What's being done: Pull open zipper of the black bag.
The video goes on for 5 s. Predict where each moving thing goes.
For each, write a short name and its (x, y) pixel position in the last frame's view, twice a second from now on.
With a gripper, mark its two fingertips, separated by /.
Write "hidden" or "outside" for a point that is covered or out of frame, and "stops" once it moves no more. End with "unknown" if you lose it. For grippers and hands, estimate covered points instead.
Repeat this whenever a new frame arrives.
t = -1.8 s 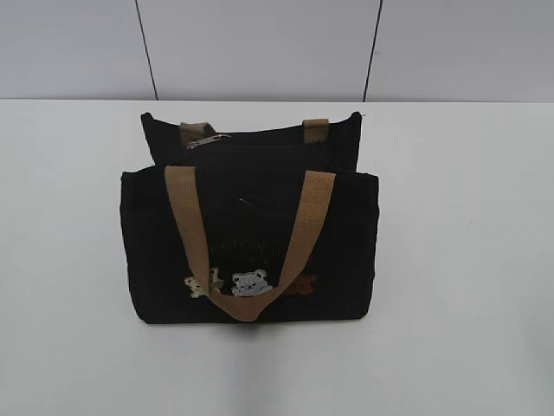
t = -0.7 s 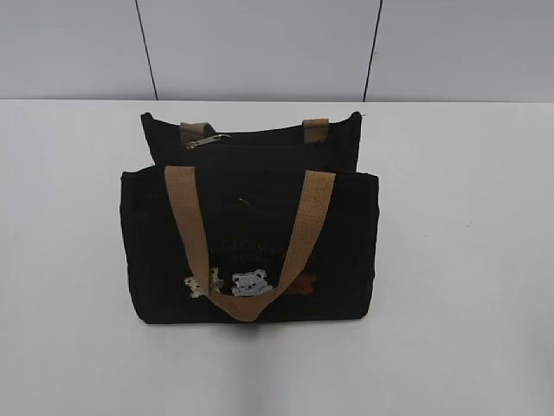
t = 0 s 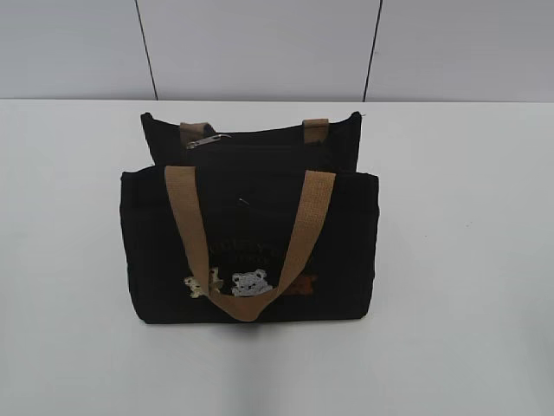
robot's left gripper: outside outside (47, 94)/(66, 121) (118, 110)/(123, 141) (143, 119)/(145, 147) (157, 118)/(159, 143) (169, 125)/(171, 149) (159, 144)/(159, 157) (162, 143)/(162, 146) stops
robot's right gripper: outside outside outside outside (241, 23)/(290, 38) (184, 86)/(233, 100) (183, 97)/(232, 110) (183, 105)/(230, 118) (206, 122)/(250, 128) (183, 130)/(227, 142) (178, 135)/(221, 147)

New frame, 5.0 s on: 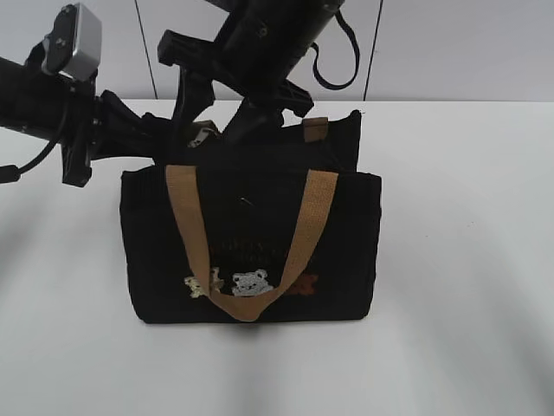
black tote bag with tan straps: (251, 221) (252, 220) (254, 218) (257, 216) (261, 208) (269, 207) (272, 209) (274, 211) stops
robot's left gripper: (162, 142)/(162, 146) (161, 142)/(161, 145) (162, 142)/(162, 145) (161, 145)/(162, 148) (160, 145)/(160, 149) (159, 149)/(159, 152) (158, 144)/(159, 152) (64, 41)/(99, 57) outside outside outside
robot's right gripper: (178, 135)/(221, 147) (191, 137)/(210, 142) (204, 127)/(207, 127) (225, 121)/(227, 121) (297, 102)/(298, 102) (333, 82)/(334, 82) (324, 87)/(334, 83) (329, 56)/(379, 32) outside outside outside

